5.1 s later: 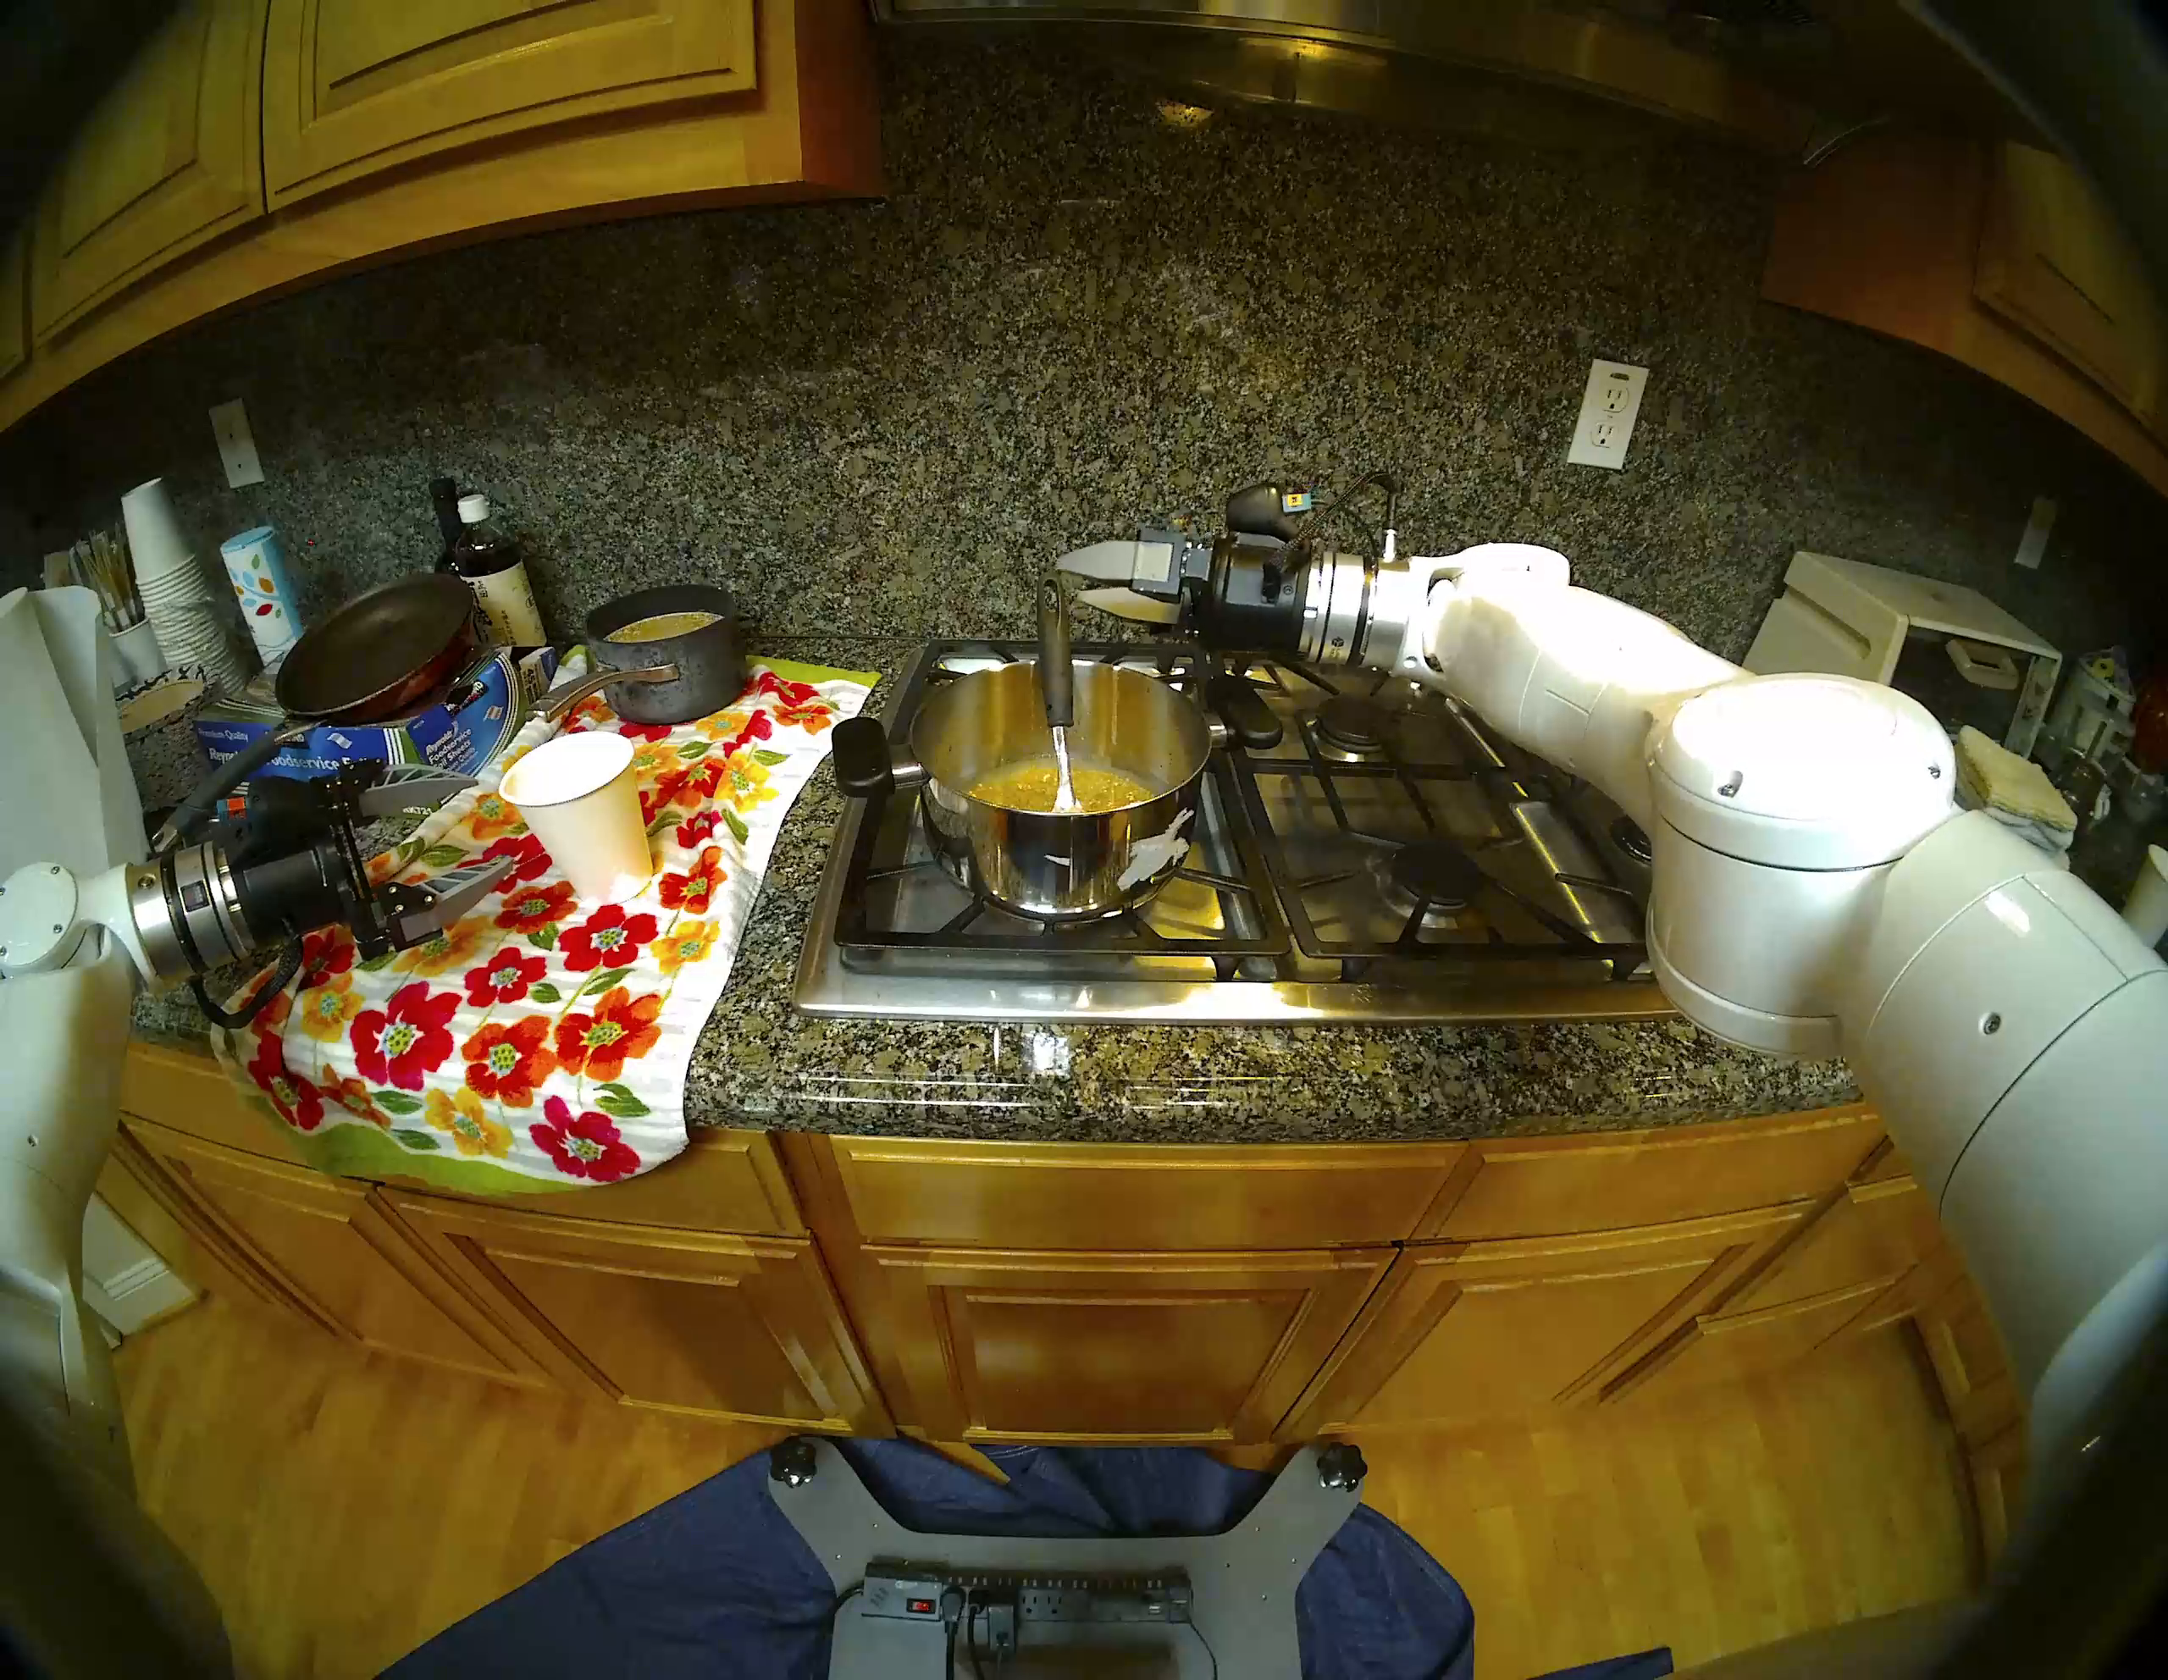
metal spoon with black handle: (1060, 721) (1055, 721) (1050, 721) (1050, 721) (1050, 721) (1050, 721) (1050, 721) (1046, 726) (1039, 722) (1020, 698) (1005, 674)
right gripper: (1053, 562)/(1077, 596) (1032, 583)/(1059, 612) (1020, 559)/(1047, 593) (1043, 593)/(1068, 625) (1046, 613)/(1071, 642) (1023, 612)/(1052, 639) (1004, 610)/(1033, 635) (998, 618)/(1017, 635) (995, 615)/(1009, 629) (997, 573)/(1010, 589) (997, 536)/(1011, 553)

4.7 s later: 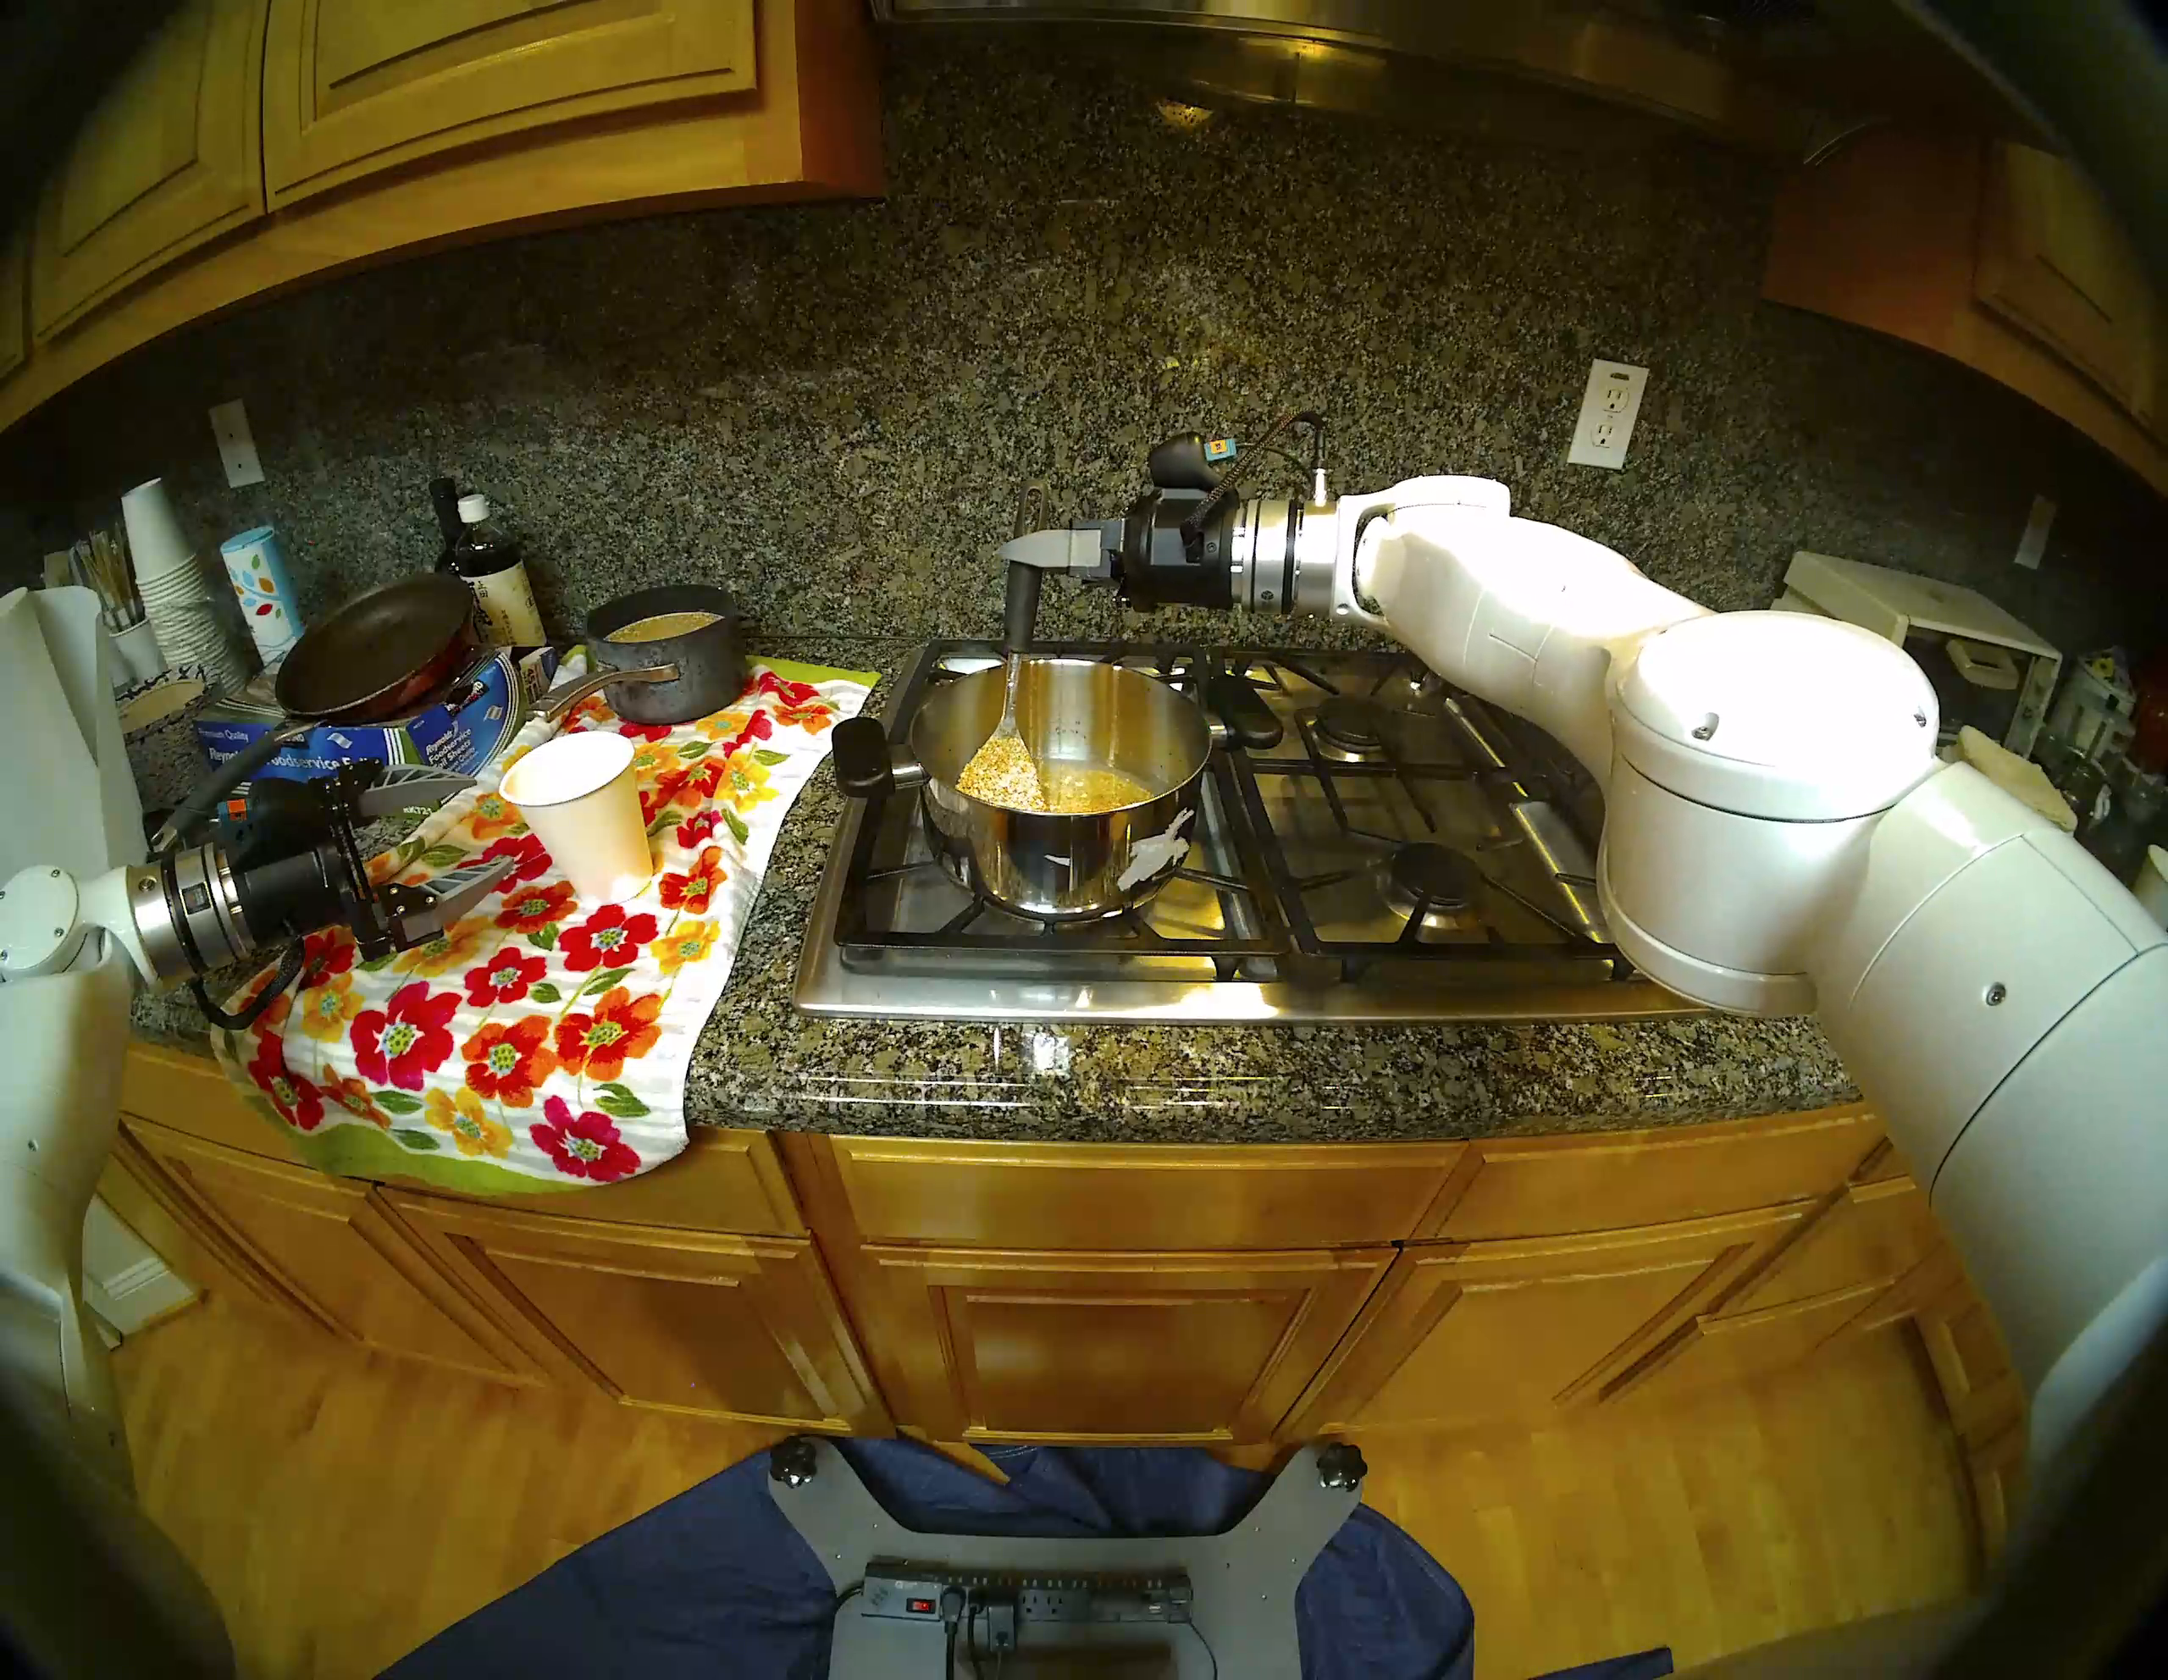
metal spoon with black handle: (1009, 684) (1003, 667) (1009, 657) (1023, 657) (1046, 642) (1049, 631) (1021, 626) (1012, 633) (1060, 658) (1086, 668) (1079, 664)
right gripper: (999, 549)/(1013, 566) (996, 528)/(1009, 545) (993, 518)/(1006, 532) (1006, 542)/(1020, 532) (1021, 527)/(1035, 517) (1013, 518)/(1027, 507) (972, 518)/(985, 505) (971, 535)/(985, 521) (1070, 560)/(1083, 546) (1120, 559)/(1133, 546) (1105, 542)/(1119, 531)

